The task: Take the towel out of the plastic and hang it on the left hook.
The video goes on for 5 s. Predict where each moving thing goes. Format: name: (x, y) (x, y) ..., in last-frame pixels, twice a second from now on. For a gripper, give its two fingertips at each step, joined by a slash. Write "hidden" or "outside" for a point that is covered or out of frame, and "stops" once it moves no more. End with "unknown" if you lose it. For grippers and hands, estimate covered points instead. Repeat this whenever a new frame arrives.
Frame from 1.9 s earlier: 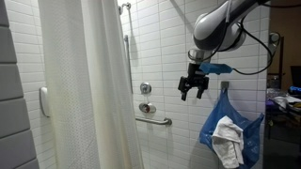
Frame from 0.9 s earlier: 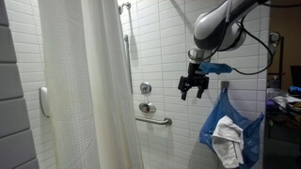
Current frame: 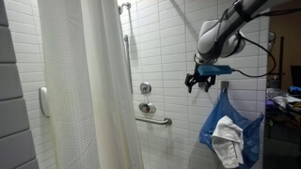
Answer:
gripper: (205, 92)/(190, 93) (198, 90)/(184, 89) (197, 88)/(183, 86) (198, 89)/(185, 87) (199, 91)/(186, 91) (202, 96)/(189, 97) (205, 99)/(193, 101) (205, 103)/(193, 105) (206, 104)/(195, 106) (203, 117)/(194, 117) (199, 126)/(191, 125)

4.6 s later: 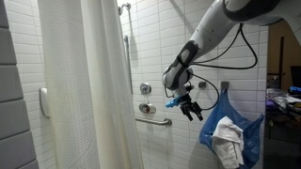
gripper: (202, 120)/(192, 120) (200, 127)/(191, 125) (204, 125)/(195, 123) (210, 123)/(201, 122) (209, 120)/(199, 119) (211, 124)/(200, 124) (217, 129)/(206, 128) (224, 130)/(212, 129) (226, 131)/(213, 130) (227, 131)/(215, 130) (228, 134)/(218, 133)

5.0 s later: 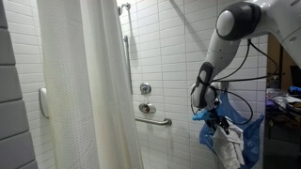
white towel: (229, 143) (230, 143) (229, 142) (228, 141) (225, 138) (220, 133) (216, 127) (213, 122) (203, 111) (200, 96) (192, 93)
gripper: (228, 134)/(218, 133) (225, 135)/(221, 135) (223, 134)/(222, 134) (220, 131)/(220, 131) (216, 123)/(216, 123) (212, 112)/(211, 112) (209, 105)/(208, 105) (203, 98)/(203, 98) (199, 89)/(199, 90) (197, 72)/(197, 72) (191, 71)/(190, 71)

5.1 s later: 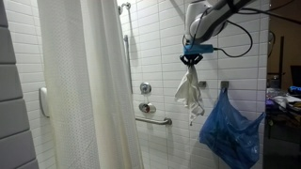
white towel: (190, 93) (194, 82) (193, 74) (195, 68) (194, 68) (195, 69) (195, 69) (195, 69) (195, 69) (197, 68) (200, 67)
gripper: (190, 70)/(189, 70) (191, 58)/(191, 58) (194, 50)/(193, 50) (194, 45)/(194, 45) (194, 44)/(194, 44) (194, 44)/(194, 44) (194, 45)/(194, 45) (195, 45)/(194, 45) (195, 45)/(194, 45) (197, 45)/(196, 45) (202, 45)/(202, 45)

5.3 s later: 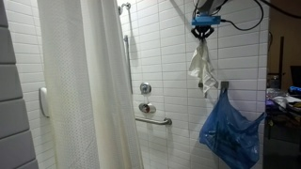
white towel: (202, 67) (198, 67) (199, 66) (199, 70) (199, 72) (200, 74) (201, 75) (201, 78) (203, 80) (203, 79) (202, 77)
gripper: (201, 44)/(201, 44) (199, 42)/(199, 42) (198, 43)/(198, 43) (198, 47)/(197, 47) (197, 50)/(197, 50) (200, 52)/(199, 52) (201, 53)/(201, 53) (201, 56)/(200, 56) (203, 60)/(202, 60) (201, 57)/(200, 57) (198, 55)/(198, 55)

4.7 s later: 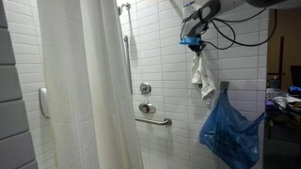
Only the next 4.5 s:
white towel: (203, 77) (202, 77) (201, 77) (200, 76) (199, 75) (198, 75) (198, 75) (199, 85) (199, 93) (199, 93)
gripper: (199, 55)/(199, 55) (198, 55)/(197, 55) (197, 54)/(196, 54) (196, 50)/(195, 50) (194, 53)/(193, 53) (192, 53)/(191, 53) (191, 52)/(191, 52) (192, 52)/(189, 52) (193, 52)/(187, 51) (193, 49)/(181, 49)

